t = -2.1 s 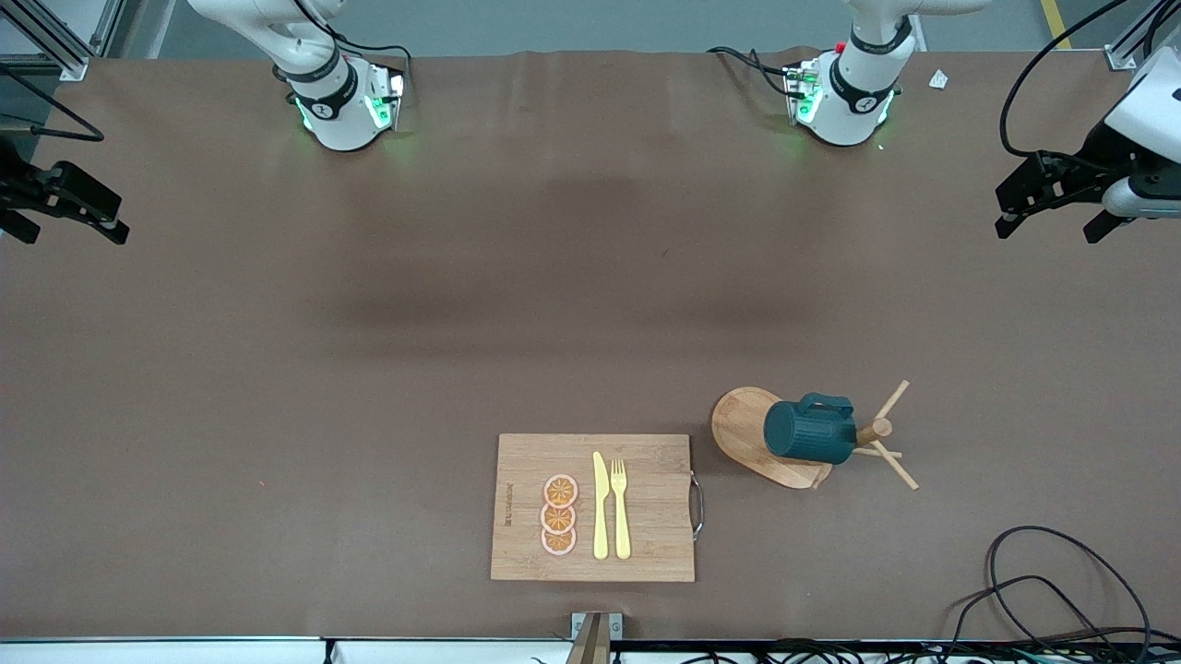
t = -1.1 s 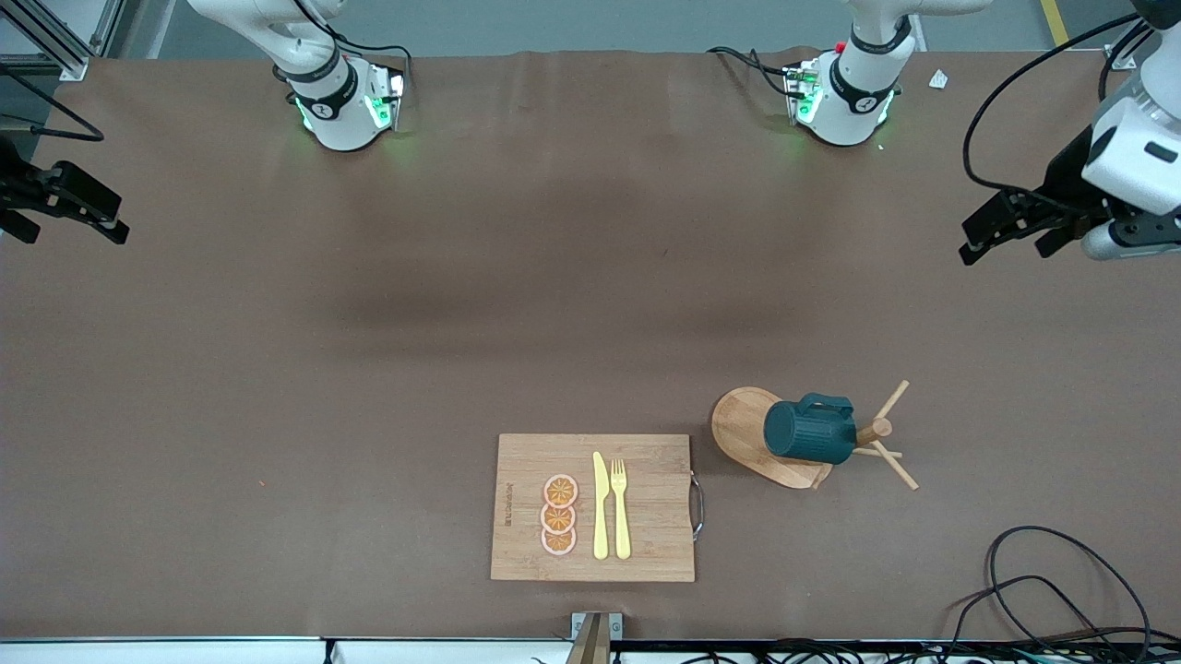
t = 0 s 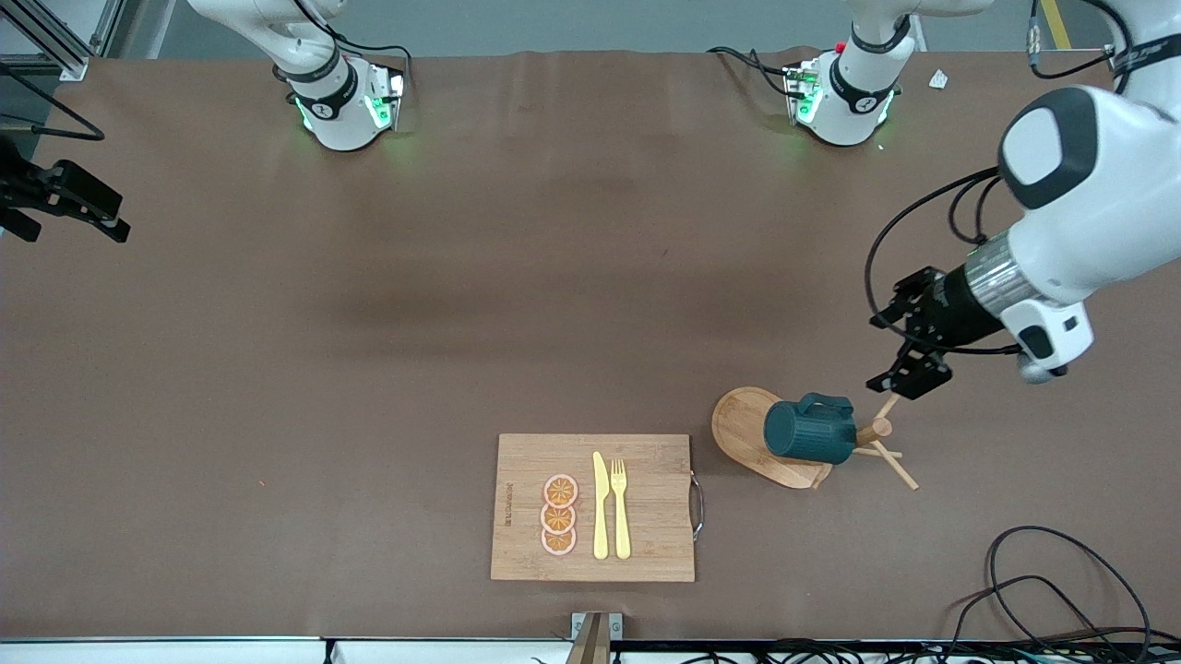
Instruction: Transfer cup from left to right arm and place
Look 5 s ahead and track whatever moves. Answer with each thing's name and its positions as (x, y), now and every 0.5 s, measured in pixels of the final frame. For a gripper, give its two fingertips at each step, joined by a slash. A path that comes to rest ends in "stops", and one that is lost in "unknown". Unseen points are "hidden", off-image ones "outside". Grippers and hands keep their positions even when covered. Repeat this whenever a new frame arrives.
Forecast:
dark teal mug: (810, 430) (810, 430) (810, 430) (806, 432) (800, 433) (768, 419) (709, 382) (624, 336) (562, 298) (535, 285) (533, 282)
robot's left gripper: (876, 384)/(877, 326) (836, 419)/(834, 359) (819, 450)/(813, 390) (798, 459)/(792, 403) (799, 466)/(794, 414) (762, 450)/(759, 397) (686, 400)/(699, 352) (582, 332)/(617, 300) (523, 291)/(568, 274) (504, 282)/(550, 275) (511, 288)/(553, 284)

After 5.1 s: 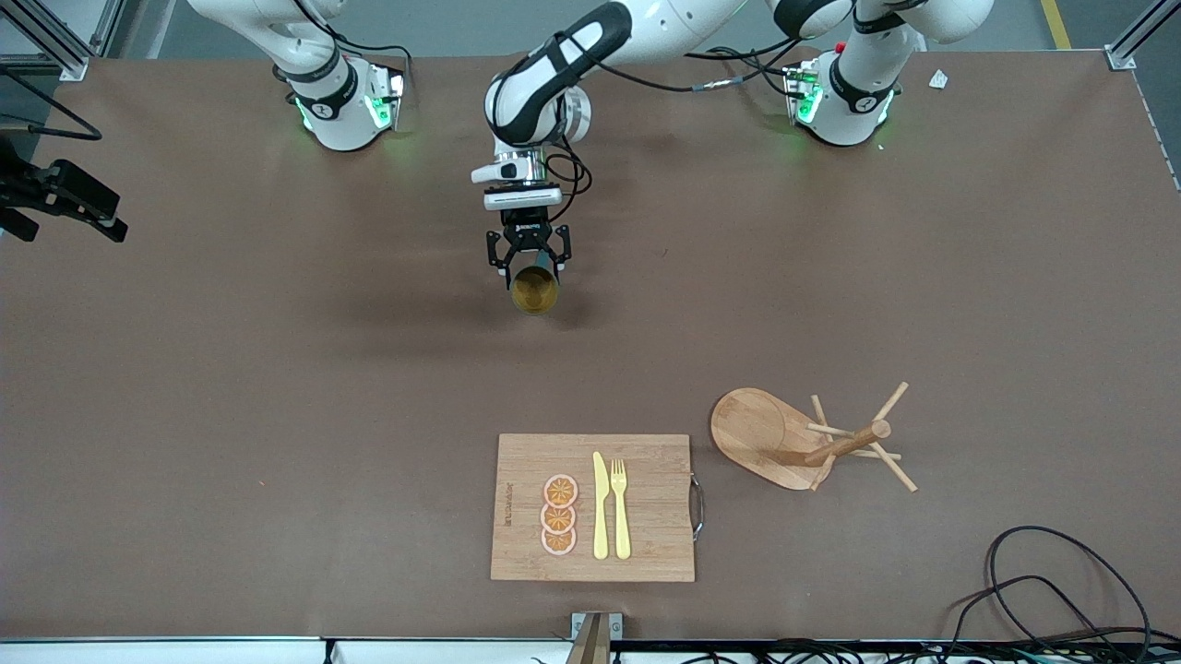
robot's left gripper: (512, 290)/(555, 286) (526, 294)/(566, 291) (527, 285)/(573, 278) (523, 264)/(569, 252) (529, 243)/(582, 223) (603, 259)/(669, 242) (713, 312)/(782, 297) (797, 307)/(869, 299) (925, 298)/(1006, 304) (1040, 276)/(1127, 286) (1045, 284)/(1131, 292)
robot's right gripper: (38, 234)/(120, 235) (37, 234)/(120, 235) (37, 234)/(120, 235) (39, 233)/(121, 233) (48, 229)/(130, 229) (136, 222)/(214, 222) (223, 239)/(292, 245) (313, 246)/(376, 249) (396, 250)/(453, 254) (446, 261)/(500, 263) (479, 265)/(530, 267)

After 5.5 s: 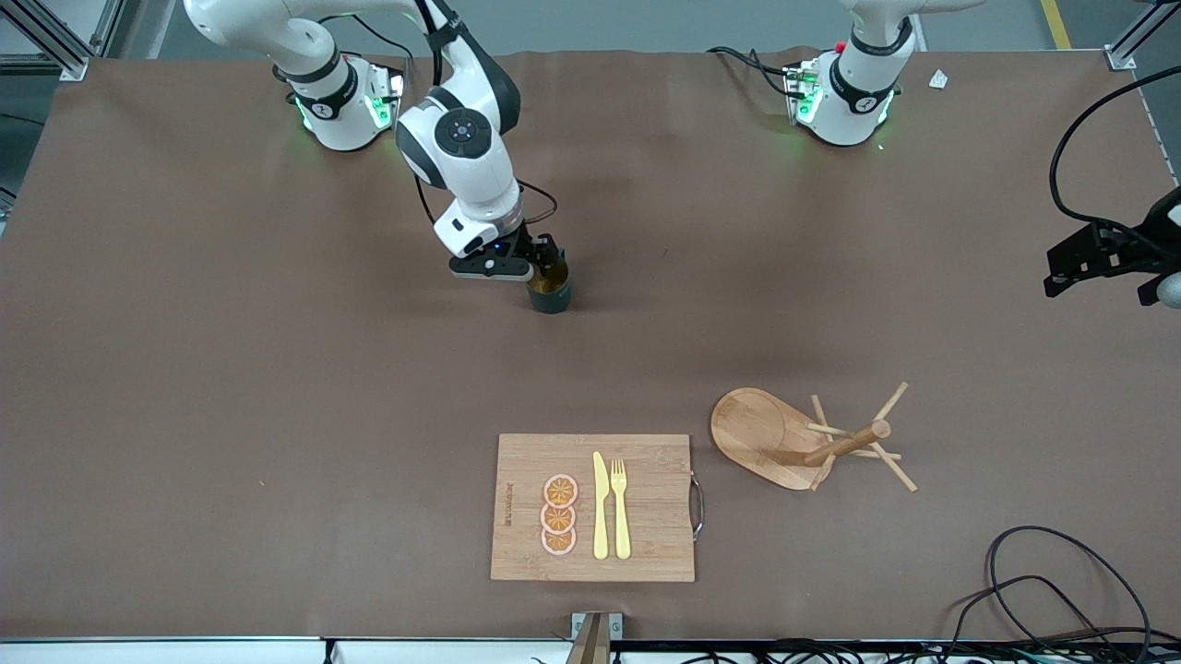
dark teal mug: (548, 282) (548, 282) (548, 282) (531, 283) (502, 284) (472, 286) (400, 311) (334, 318) (296, 317) (288, 317) (286, 316)
robot's left gripper: (1051, 291)/(1137, 298) (1046, 291)/(1132, 298) (1046, 291)/(1132, 298) (1046, 291)/(1131, 299) (1018, 290)/(1103, 302) (1018, 295)/(1101, 306) (1020, 295)/(1105, 307) (1026, 295)/(1111, 305) (1026, 293)/(1111, 304) (1022, 260)/(1110, 270) (1016, 254)/(1102, 264)
robot's right gripper: (496, 270)/(544, 272) (507, 276)/(544, 278) (520, 280)/(532, 280) (525, 280)/(528, 280) (509, 280)/(511, 280) (446, 283)/(448, 283) (370, 312)/(372, 312) (298, 321)/(301, 321) (264, 321)/(267, 320) stops

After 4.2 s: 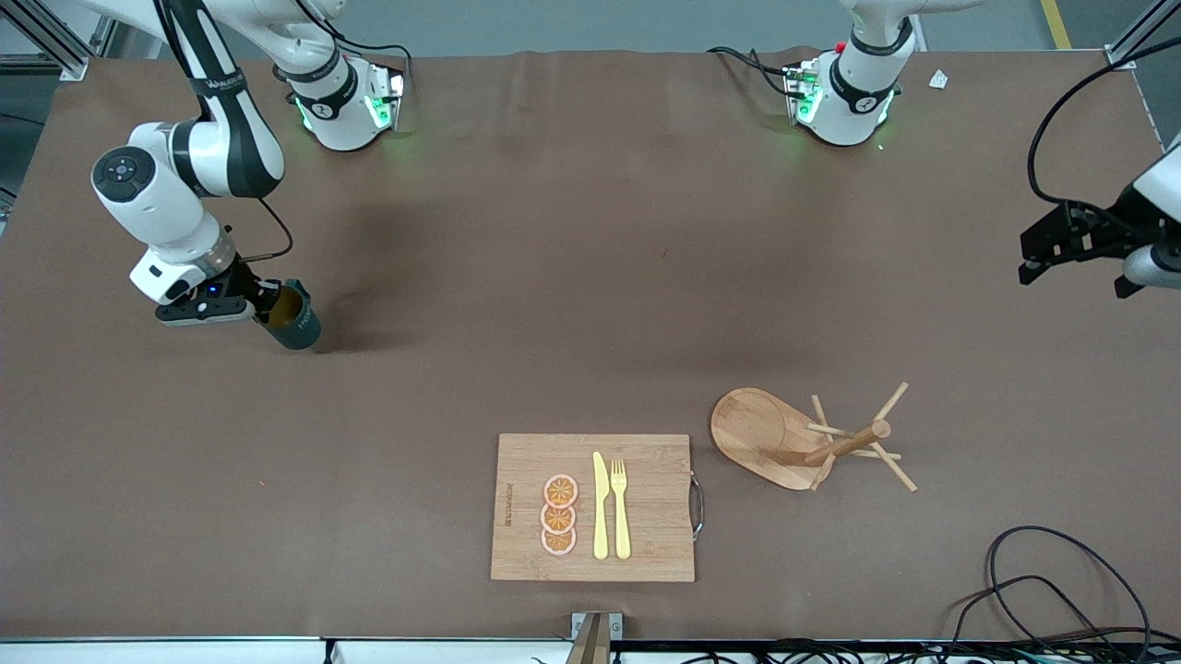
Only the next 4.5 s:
robot's left gripper: (1025, 280)/(1113, 291) (1018, 257)/(1105, 267) (1014, 254)/(1100, 264) stops
robot's right gripper: (260, 320)/(262, 319) (258, 321)/(260, 321) (253, 319)/(255, 318) (255, 320)/(269, 317) (241, 318)/(284, 308) (219, 331)/(266, 318) (136, 328)/(188, 312) (89, 302)/(145, 285) (63, 241)/(132, 236) (84, 226)/(161, 222)

